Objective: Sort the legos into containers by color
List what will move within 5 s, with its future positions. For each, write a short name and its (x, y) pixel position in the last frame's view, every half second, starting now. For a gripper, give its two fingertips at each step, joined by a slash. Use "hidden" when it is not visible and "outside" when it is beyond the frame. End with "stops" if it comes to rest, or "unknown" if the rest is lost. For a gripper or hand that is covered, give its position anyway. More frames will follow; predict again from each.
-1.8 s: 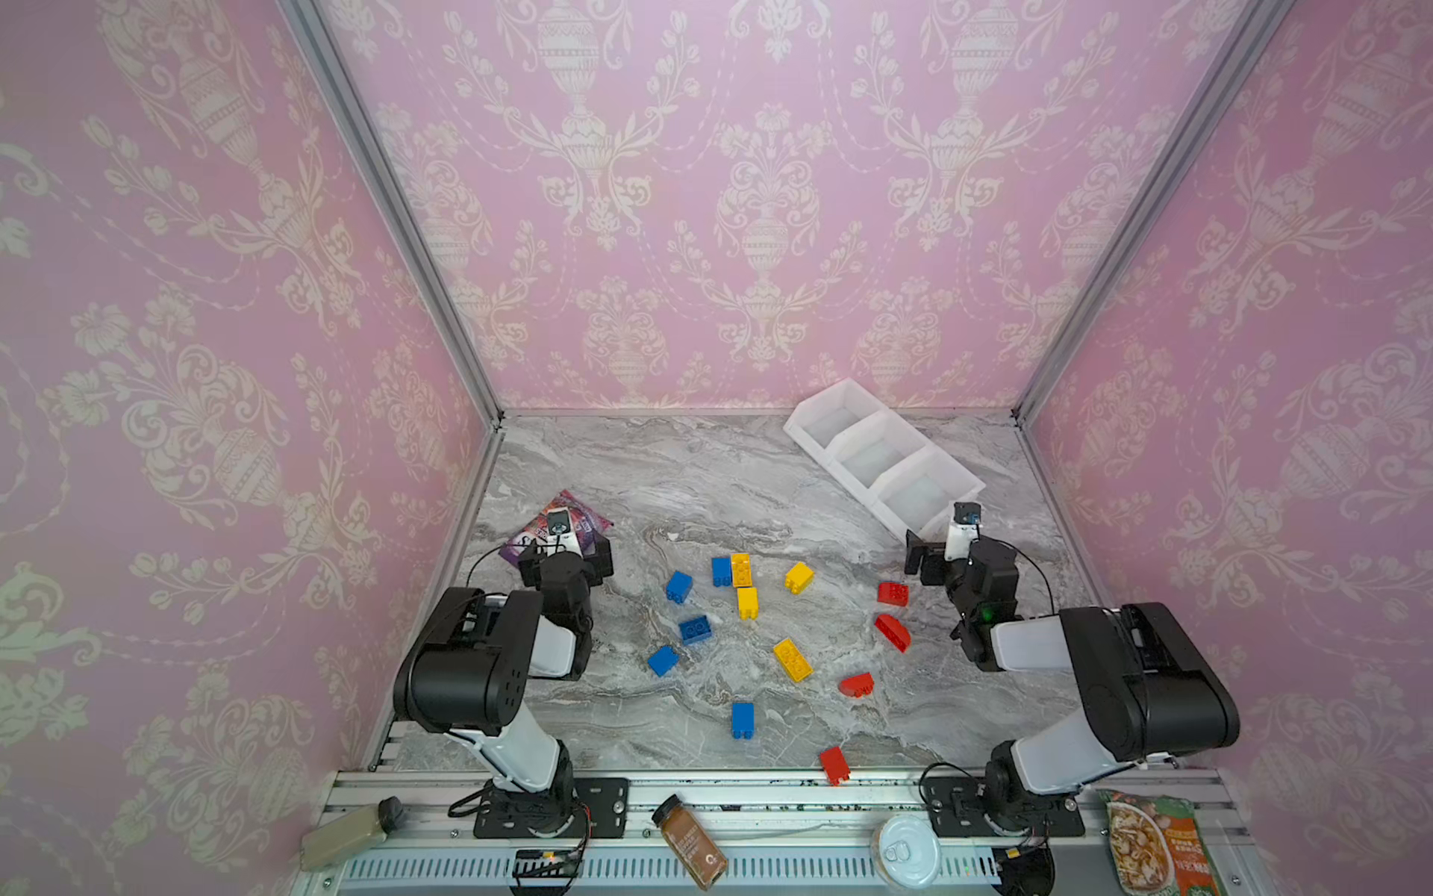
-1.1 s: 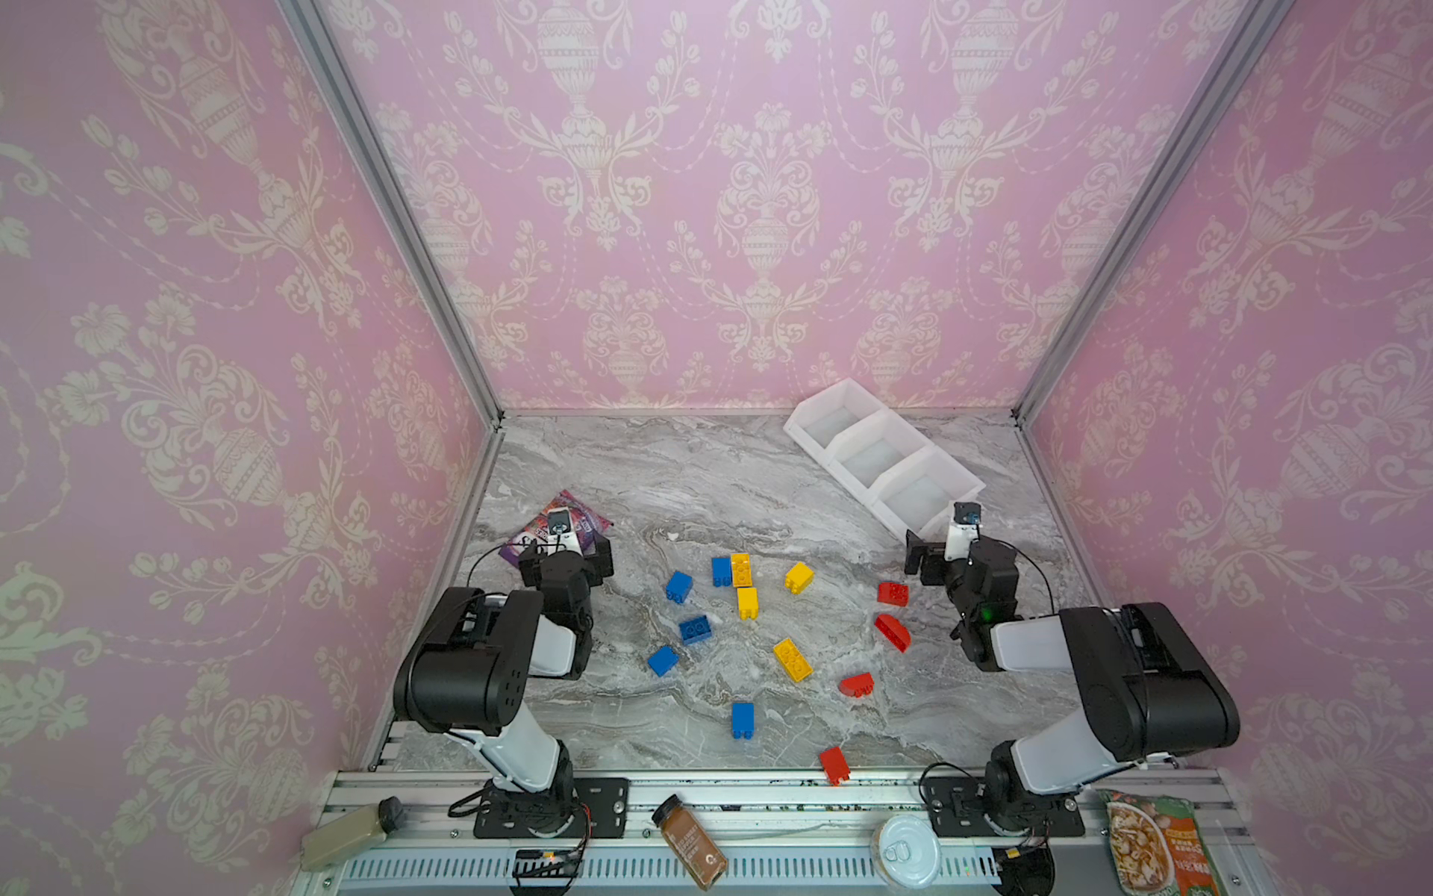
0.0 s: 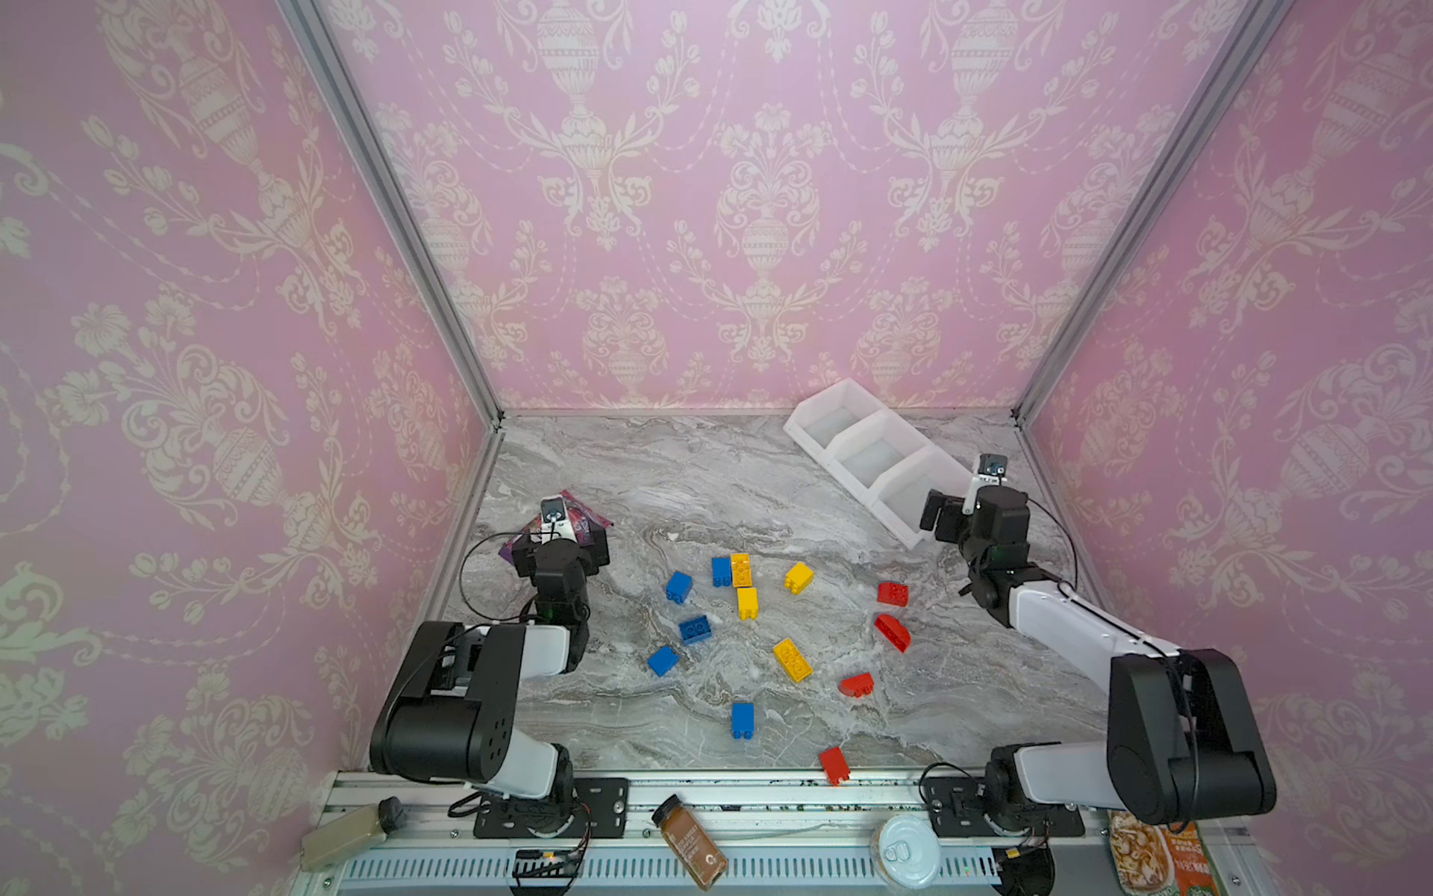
white three-compartment tray: (884, 461) (884, 461) (883, 461) (875, 461) (867, 461) (840, 466) (793, 482) (770, 490) stops
robot's left gripper: (530, 532)/(588, 521) (545, 512)/(602, 504) (564, 514)/(619, 506) (569, 515)/(624, 507) (569, 518)/(623, 510) (570, 520)/(625, 512) (574, 521)/(629, 513) (574, 526)/(631, 519) (587, 535)/(643, 529) (615, 549)/(669, 547) (626, 557)/(679, 555)
robot's right gripper: (931, 493)/(989, 502) (897, 467)/(949, 484) (882, 465)/(919, 483) (879, 467)/(904, 480) (885, 473)/(897, 479) (870, 476)/(881, 480) (813, 491)/(824, 493) (790, 502)/(802, 503) (782, 496)/(812, 498) (802, 515)/(847, 516) (856, 591)/(900, 595)

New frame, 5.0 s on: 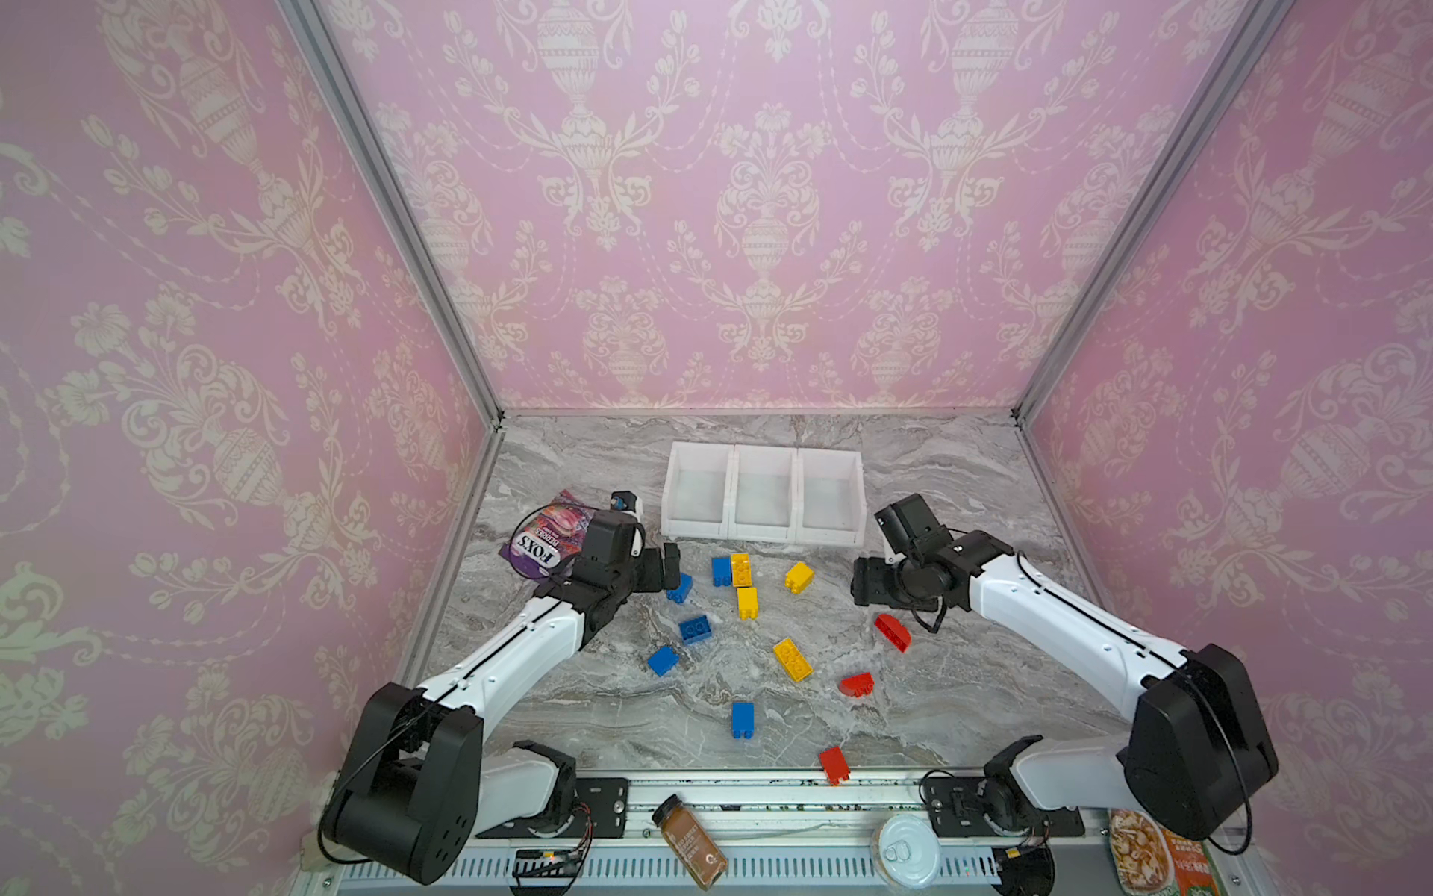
red lego brick: (891, 632) (892, 633) (893, 635) (890, 635) (885, 629) (882, 625) hidden hidden hidden (840, 515) hidden
robot's right gripper: (853, 589)/(897, 593) (874, 616)/(914, 622) (874, 621)/(905, 625) (877, 630)/(898, 630) (878, 623)/(891, 623) (868, 604)/(880, 604) (833, 525)/(846, 525) (819, 501)/(831, 500) (822, 503)/(834, 503) (817, 502)/(839, 502) (808, 500)/(846, 501)

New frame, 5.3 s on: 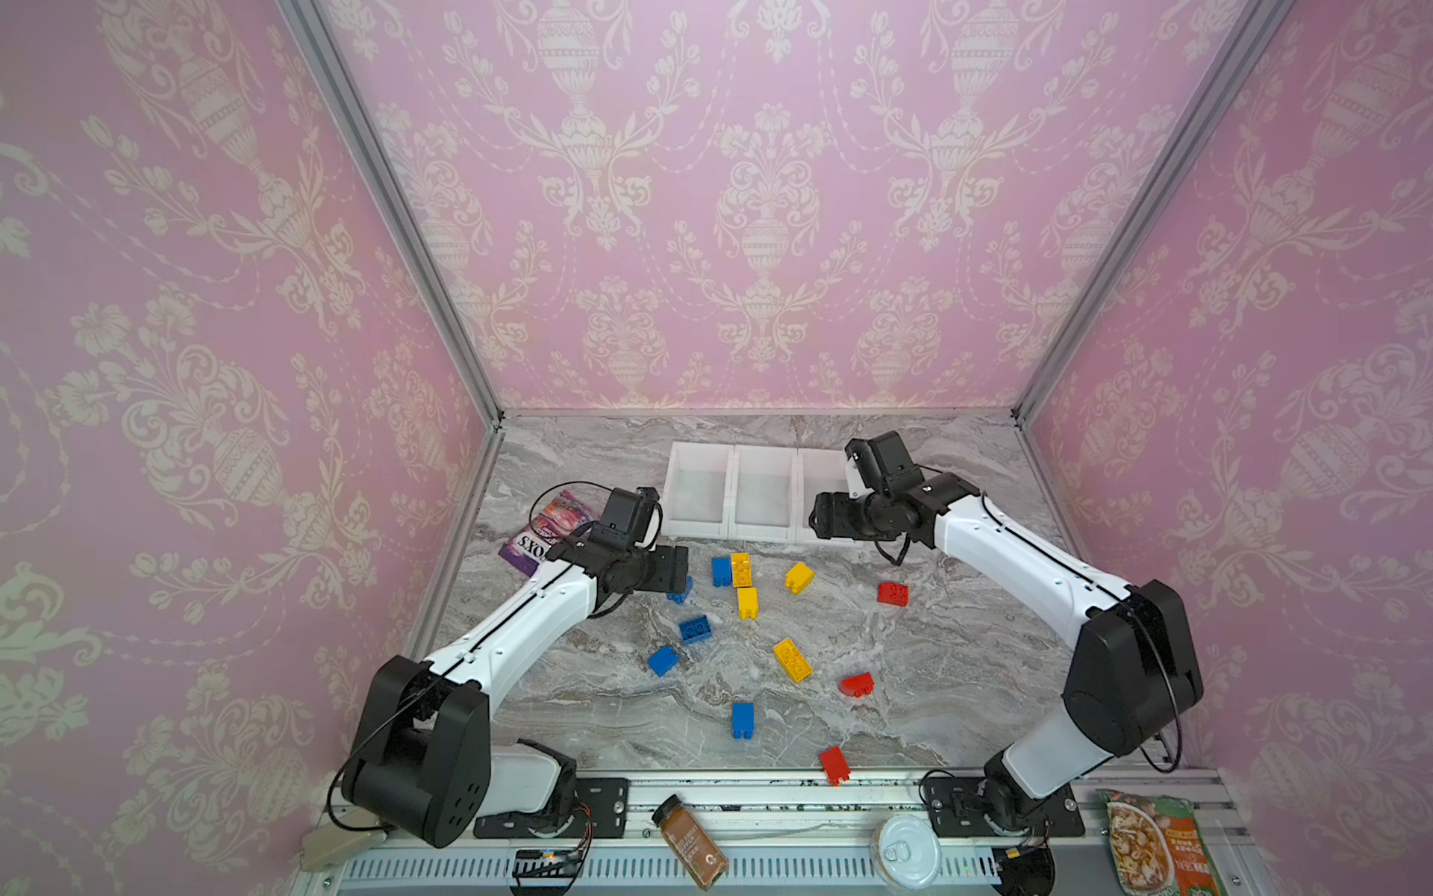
robot's left gripper: (637, 566)/(686, 570) (663, 578)/(700, 588) (666, 581)/(699, 590) (668, 581)/(693, 588) (671, 584)/(689, 590) (672, 580)/(689, 585) (679, 525)/(697, 529) (692, 485)/(710, 488) (686, 486)/(703, 490) stops
robot's right gripper: (810, 521)/(853, 522) (822, 558)/(869, 561) (823, 562)/(871, 565) stops

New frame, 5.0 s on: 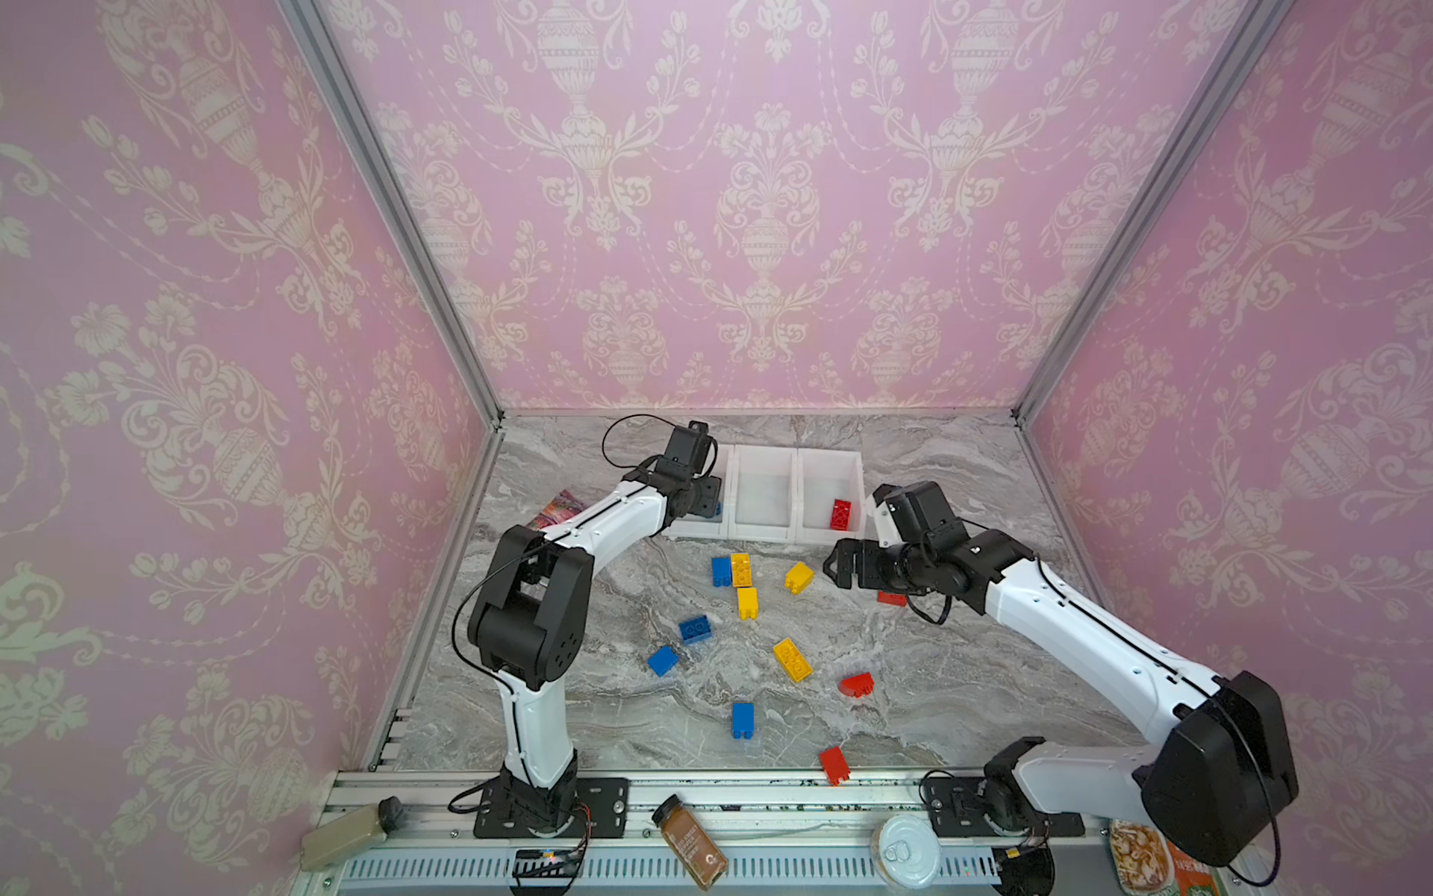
small yellow lego brick: (799, 578) (799, 578) (799, 578) (799, 578) (799, 578) hidden hidden hidden hidden hidden (761, 508)
robot's left gripper: (678, 486)/(710, 493) (665, 508)/(710, 510) (634, 523)/(684, 516) (633, 533)/(680, 522) (634, 533)/(681, 521) (634, 534)/(681, 523) (634, 534)/(681, 523) (634, 541)/(680, 528) (634, 556)/(680, 542) stops
robot's right gripper: (825, 567)/(876, 573) (793, 579)/(840, 566) (780, 581)/(815, 556) (783, 581)/(809, 558) (785, 580)/(808, 561) (786, 582)/(809, 563) (790, 582)/(806, 568) (785, 568)/(803, 553) (757, 493)/(776, 480) (750, 498)/(768, 486) (748, 502)/(772, 488)

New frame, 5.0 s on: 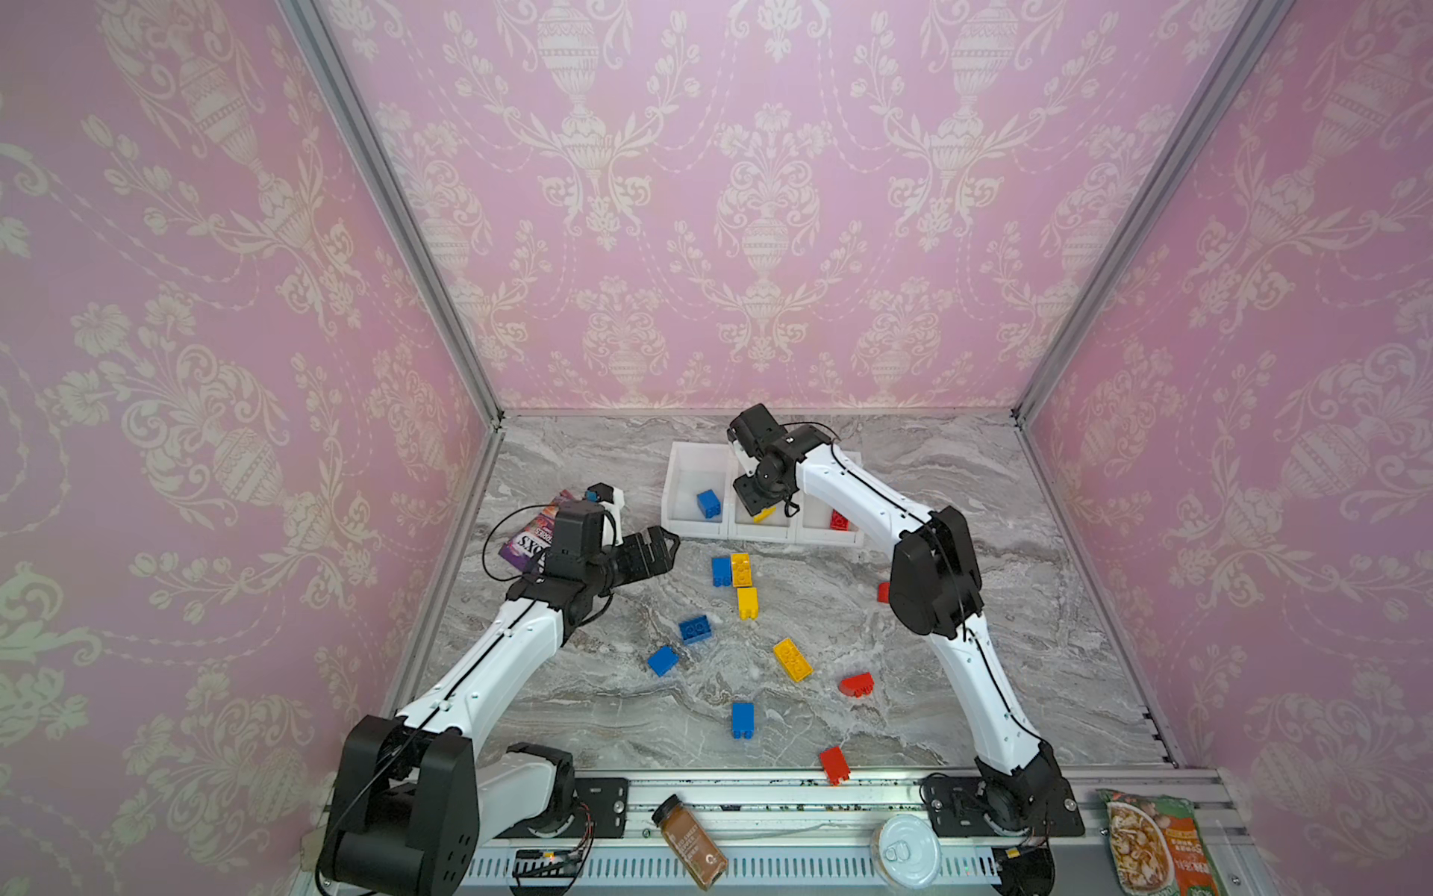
robot's right gripper: (748, 502)/(772, 488) (748, 513)/(780, 495) (758, 508)/(805, 487) (785, 571)/(837, 554) (817, 656)/(874, 644) (832, 685)/(891, 673) (815, 699)/(874, 709) (806, 672)/(864, 682) (816, 665)/(863, 668) (820, 656)/(866, 660) (841, 661)/(870, 664)

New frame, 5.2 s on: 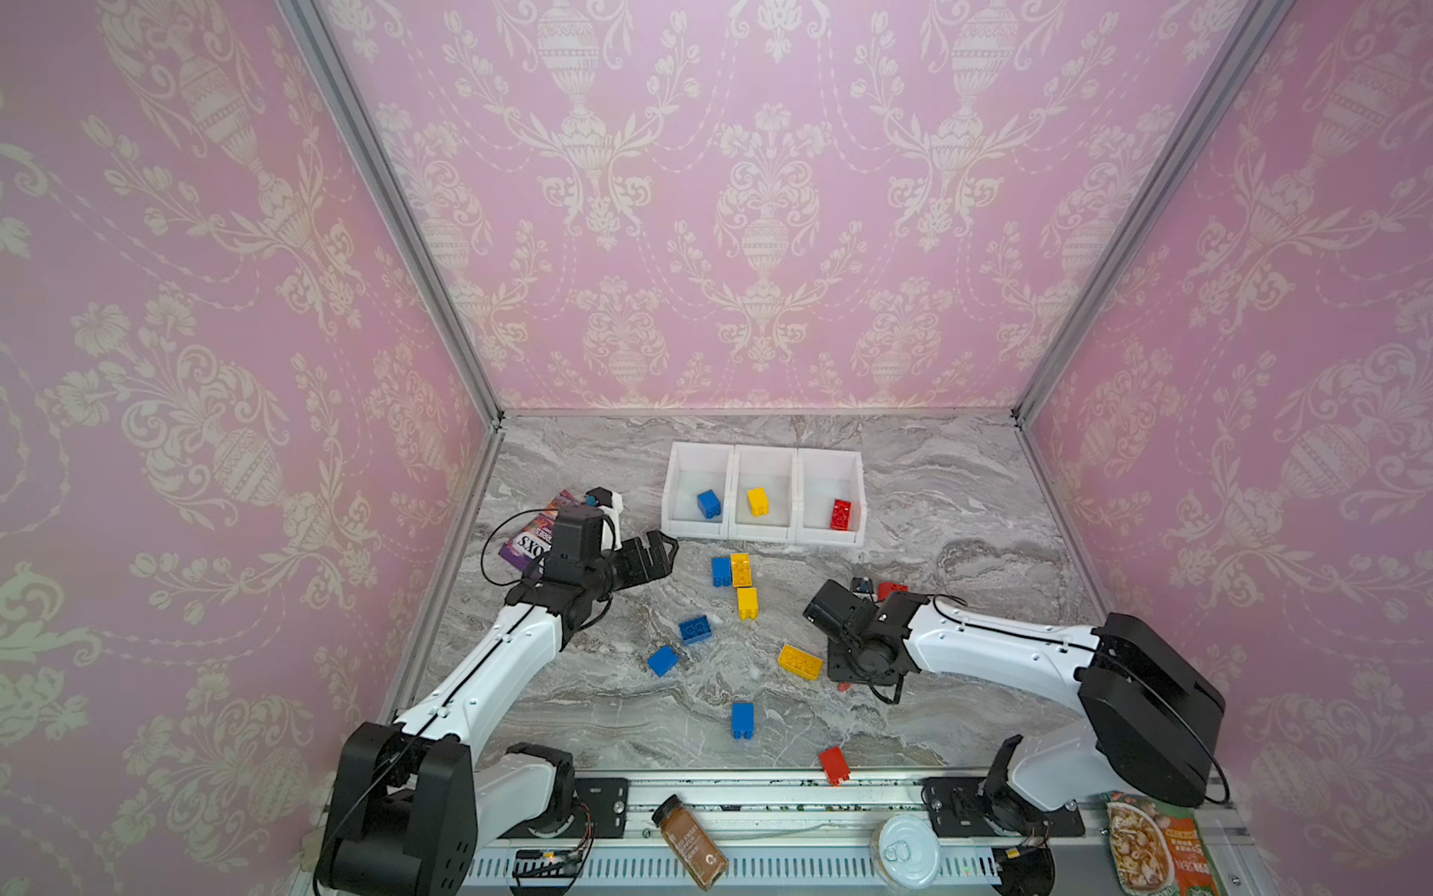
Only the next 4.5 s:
rounded red lego brick: (851, 679) (851, 679) (850, 632) (839, 561) (822, 501) stops
robot's right gripper: (839, 665)/(866, 667) (845, 668)/(860, 669) (840, 639)/(855, 640) (836, 548)/(849, 550) (819, 480)/(832, 481) (815, 483)/(834, 485) (815, 489)/(838, 491) (840, 532)/(882, 533) (863, 584)/(918, 588) (852, 589)/(902, 589)

